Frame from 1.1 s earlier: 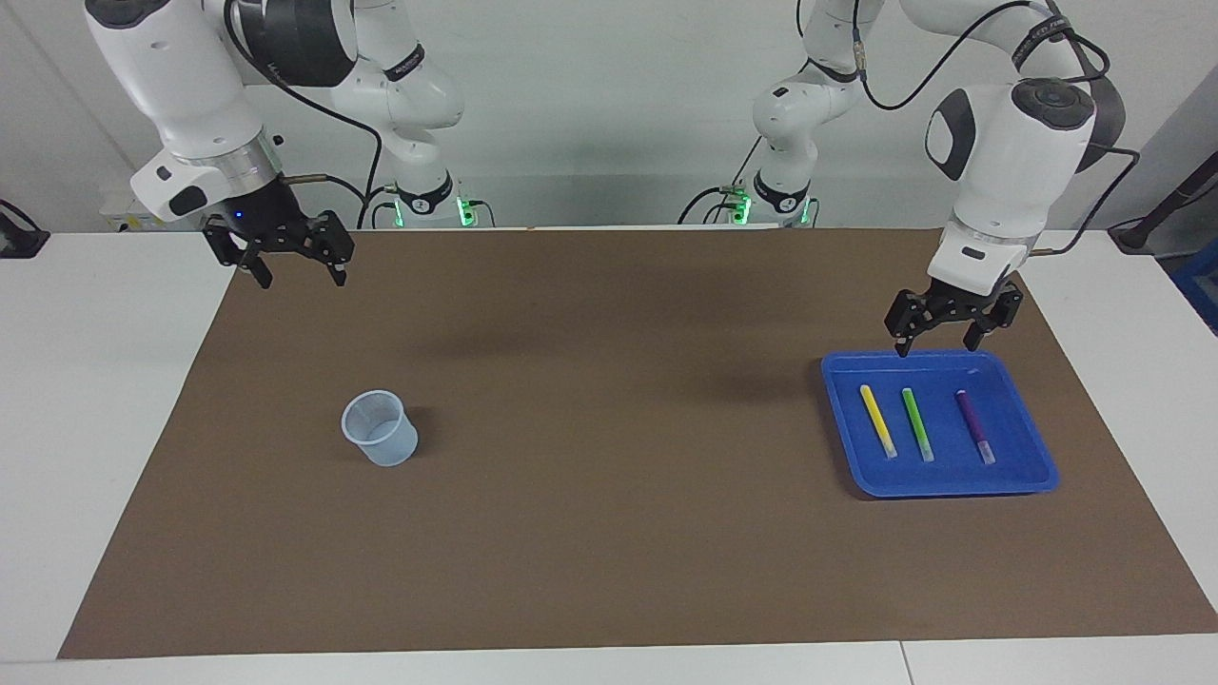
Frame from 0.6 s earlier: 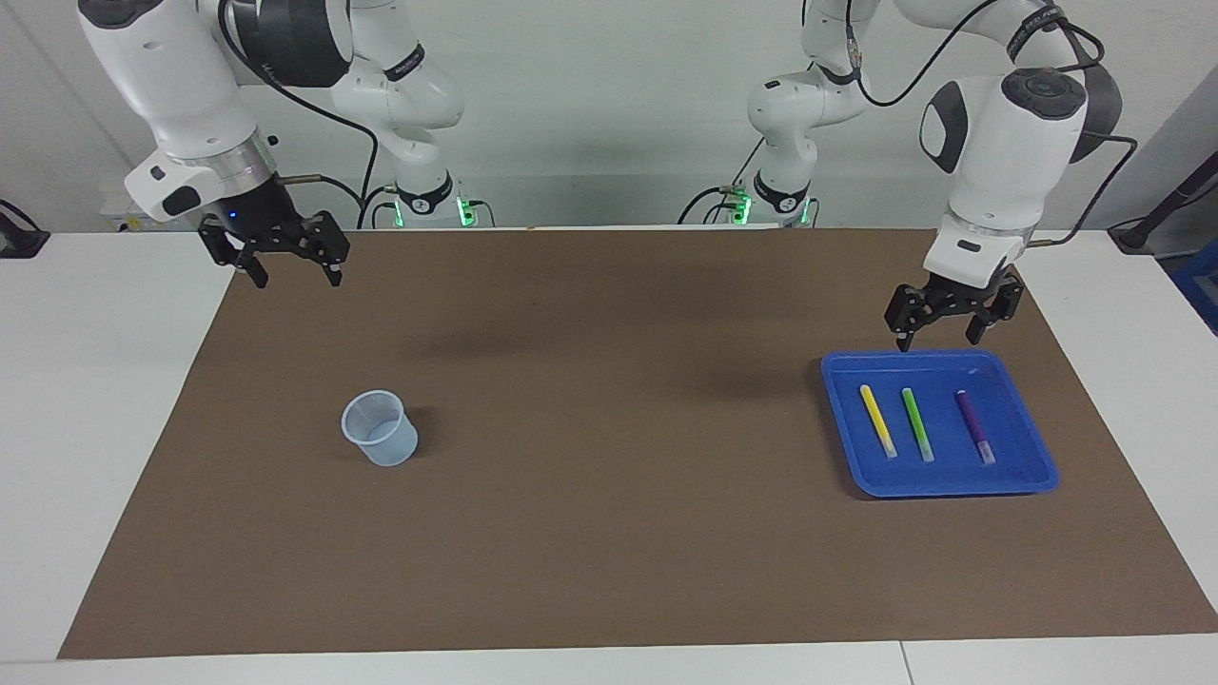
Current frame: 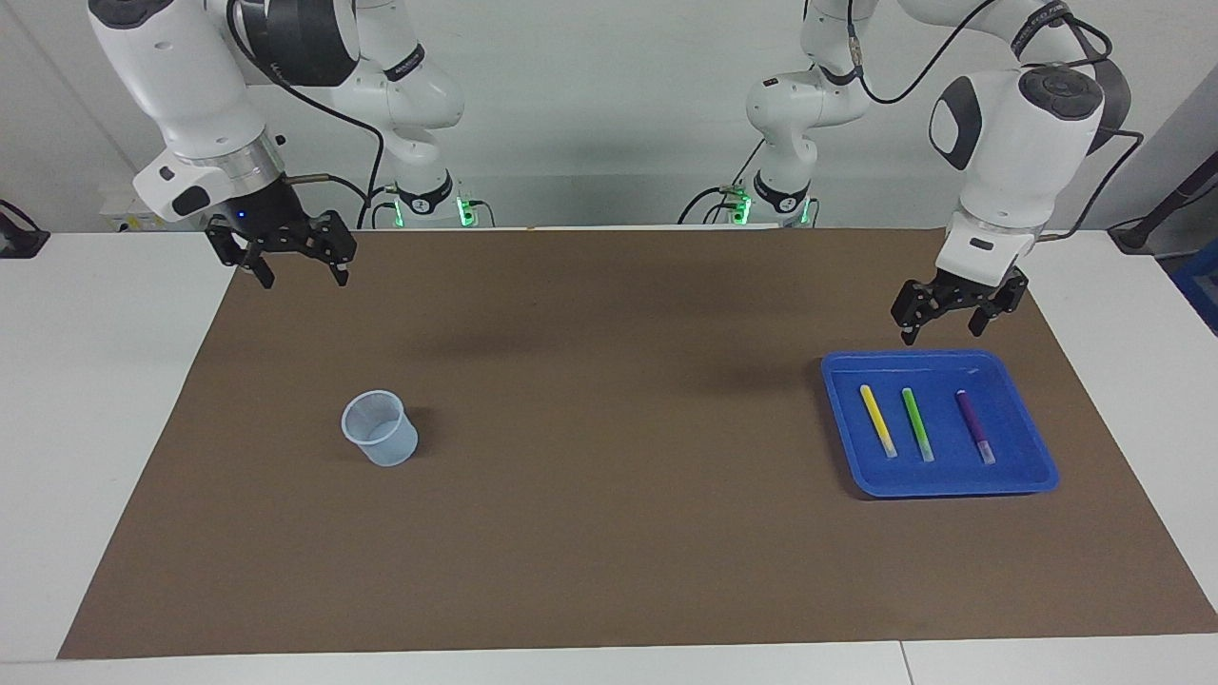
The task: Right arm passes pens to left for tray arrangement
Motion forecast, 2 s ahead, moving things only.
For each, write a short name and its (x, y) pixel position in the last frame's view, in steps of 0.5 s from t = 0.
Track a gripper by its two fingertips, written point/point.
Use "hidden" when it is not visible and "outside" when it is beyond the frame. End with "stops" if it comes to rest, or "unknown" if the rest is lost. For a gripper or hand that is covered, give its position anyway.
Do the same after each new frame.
robot's left gripper: (914, 340)/(976, 331) (902, 330)/(963, 322) (887, 298)/(947, 292) (901, 270)/(962, 263) (914, 254)/(978, 250)

